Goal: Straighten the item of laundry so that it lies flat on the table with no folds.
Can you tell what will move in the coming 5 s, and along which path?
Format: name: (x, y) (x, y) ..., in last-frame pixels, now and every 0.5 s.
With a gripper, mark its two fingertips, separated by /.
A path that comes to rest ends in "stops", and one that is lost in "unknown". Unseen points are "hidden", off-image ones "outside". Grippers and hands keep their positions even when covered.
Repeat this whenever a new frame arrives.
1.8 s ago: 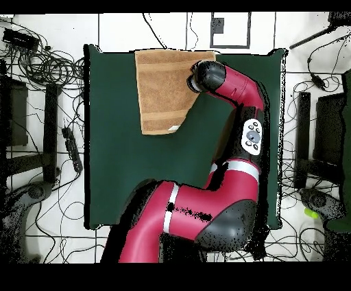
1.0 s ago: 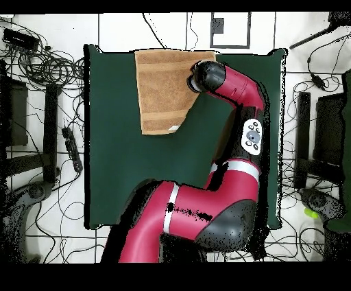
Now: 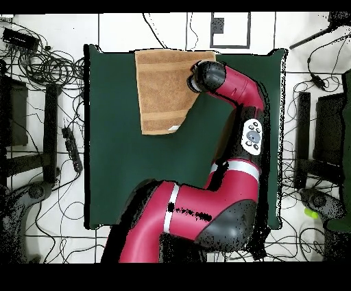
orange towel: (169, 86) (170, 86) (170, 86) (170, 86) (170, 87) (171, 89) (171, 92) (175, 94) (176, 96) stops
gripper: (200, 70)/(207, 79) (200, 70)/(207, 79) (203, 74)/(204, 75) (203, 74)/(203, 75) (203, 75)/(204, 75) (204, 84)/(204, 84) (204, 91)/(204, 91) (205, 90)/(205, 90) (205, 95)/(205, 95) (207, 95)/(207, 96) (208, 99)/(208, 99)

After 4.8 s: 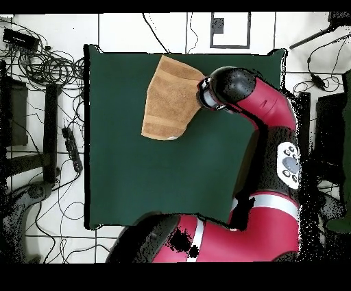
orange towel: (177, 98) (176, 99) (176, 100) (179, 102) (187, 110) (190, 111) (190, 110) (190, 110) (190, 110) (191, 109) (194, 107)
gripper: (208, 97)/(208, 97) (207, 101)/(207, 101) (205, 105)/(205, 105) (209, 110)/(209, 110) (219, 124)/(220, 124) (223, 122)/(224, 122) (223, 121)/(223, 121) (223, 121)/(223, 121) (224, 119)/(224, 119) (225, 114)/(225, 114) (226, 108)/(226, 108)

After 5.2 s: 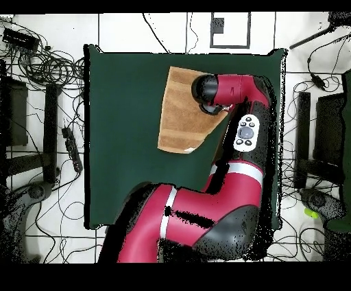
orange towel: (195, 106) (201, 100) (205, 96) (205, 95) (205, 95) (205, 94) (205, 94) (205, 93) (205, 93) stops
gripper: (228, 104)/(228, 104) (232, 89)/(232, 89) (233, 79)/(233, 79) (233, 77)/(233, 77) (233, 76)/(233, 76) (233, 75)/(233, 75) (233, 74)/(233, 74) (233, 74)/(233, 74) (232, 73)/(233, 74) (228, 69)/(236, 75) (226, 68)/(234, 75)

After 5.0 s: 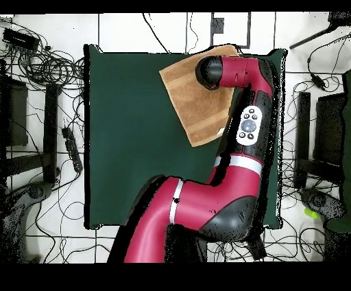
orange towel: (202, 93) (201, 93) (197, 96) (191, 101) (188, 105) (187, 107) (188, 107) (188, 107) (188, 107) (188, 105) (188, 103)
gripper: (226, 68)/(234, 75) (224, 68)/(231, 75) (219, 72)/(226, 80) (215, 82)/(221, 90) (212, 89)/(218, 98) (213, 95)/(219, 104) (213, 98)/(219, 107) (212, 99)/(218, 109) (208, 97)/(215, 106) (193, 99)/(200, 106) (194, 95)/(202, 101)

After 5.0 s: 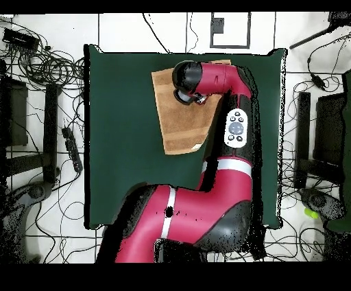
orange towel: (188, 103) (189, 97) (190, 88) (190, 83) stops
gripper: (194, 94)/(202, 101) (194, 88)/(201, 95) (194, 79)/(199, 88) (195, 68)/(198, 78) (196, 63)/(199, 73) (199, 66)/(201, 77) (222, 76)/(222, 88) (247, 83)/(245, 94) (246, 95)/(247, 106) (236, 93)/(237, 104) (230, 100)/(231, 110)

